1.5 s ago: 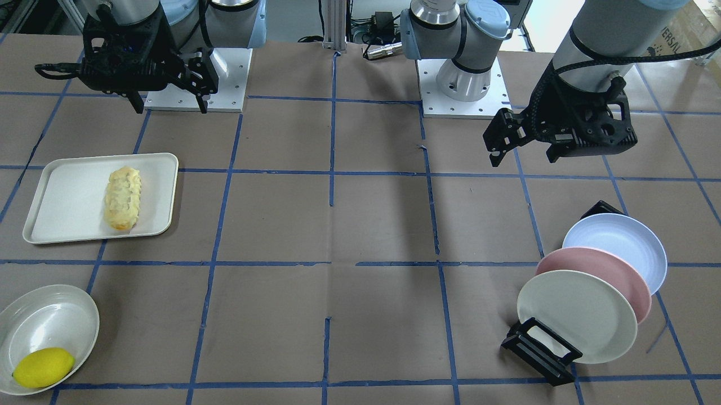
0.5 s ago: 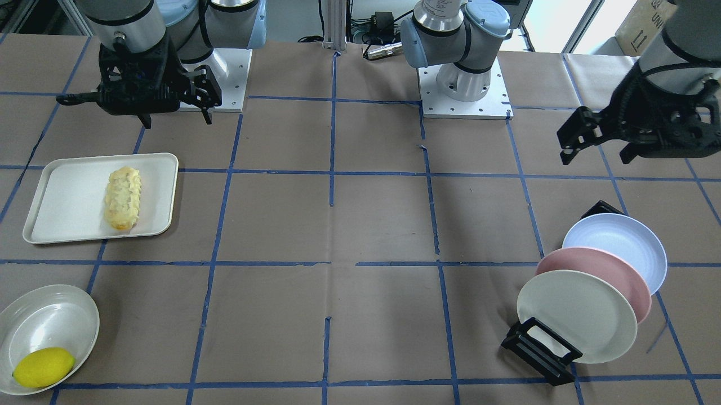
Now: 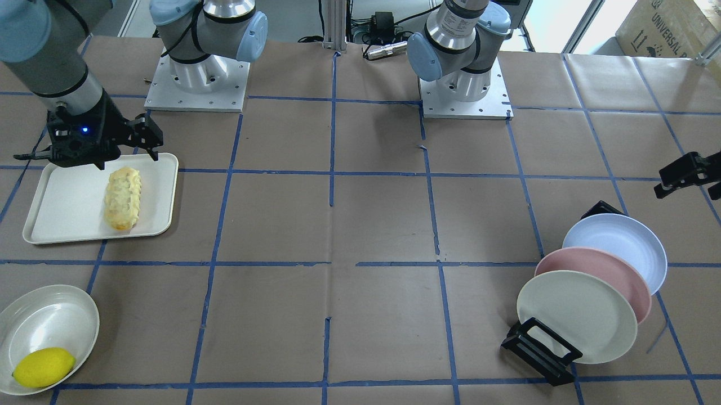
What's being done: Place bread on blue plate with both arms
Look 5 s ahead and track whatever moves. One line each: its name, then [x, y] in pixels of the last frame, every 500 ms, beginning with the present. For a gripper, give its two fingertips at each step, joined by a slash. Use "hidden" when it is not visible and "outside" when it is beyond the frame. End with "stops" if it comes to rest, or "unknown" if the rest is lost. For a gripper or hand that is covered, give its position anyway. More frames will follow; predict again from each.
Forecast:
yellow bread loaf: [123, 198] [124, 200] [125, 201] [127, 200] [128, 190] [132, 179] [148, 157] [165, 136] [182, 120] [195, 114] [196, 115]
blue plate: [615, 254] [615, 254] [615, 254] [614, 254] [612, 254] [611, 250] [612, 224] [613, 197] [567, 194] [464, 227] [367, 271]
robot's left gripper: [708, 196]/[659, 194] [713, 243]/[671, 238] [678, 262]/[644, 257] [665, 264]/[635, 259] [656, 264]/[637, 262] [661, 266]/[659, 266] [669, 254]/[667, 253] [687, 208]/[685, 208] [625, 191]/[623, 191] [519, 226]/[517, 226] [421, 271]/[419, 271]
robot's right gripper: [155, 158]/[106, 165] [138, 180]/[93, 189] [132, 198]/[91, 205] [141, 196]/[102, 203] [135, 198]/[118, 200] [137, 178]/[131, 178] [138, 154]/[133, 155] [161, 133]/[155, 133] [188, 108]/[181, 108] [200, 105]/[193, 105] [200, 106]/[193, 105]

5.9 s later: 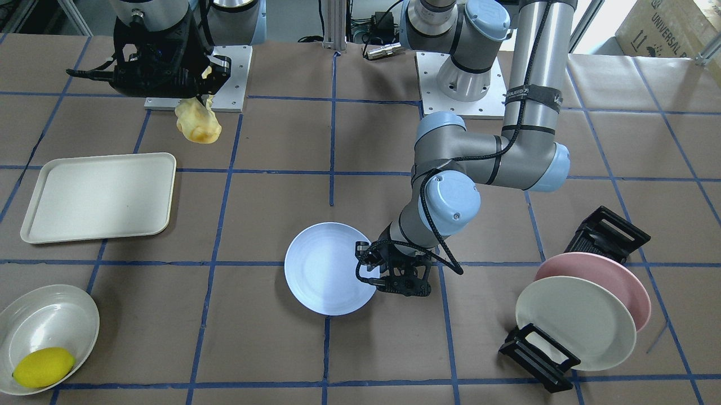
yellow bread loaf: [198, 116] [221, 132] [271, 198] [322, 266] [315, 278] [310, 289] stops
robot's left gripper: [378, 268]/[371, 267] [437, 257]/[397, 256] [514, 198]/[467, 201] [540, 155]/[487, 158] [545, 153]/[490, 153] [549, 148]/[493, 149] [549, 148]/[493, 148] [548, 149]/[493, 149] [550, 144]/[494, 144] [547, 135]/[493, 136] [547, 136]/[493, 137]
robot's right gripper: [202, 106]/[194, 106] [219, 116]/[212, 116] [296, 188]/[289, 189] [325, 254]/[318, 255] [333, 281]/[320, 284] [342, 285]/[303, 293] [327, 271]/[279, 280] [256, 224]/[200, 234] [223, 163]/[169, 169] [216, 117]/[164, 119] [213, 117]/[156, 120]

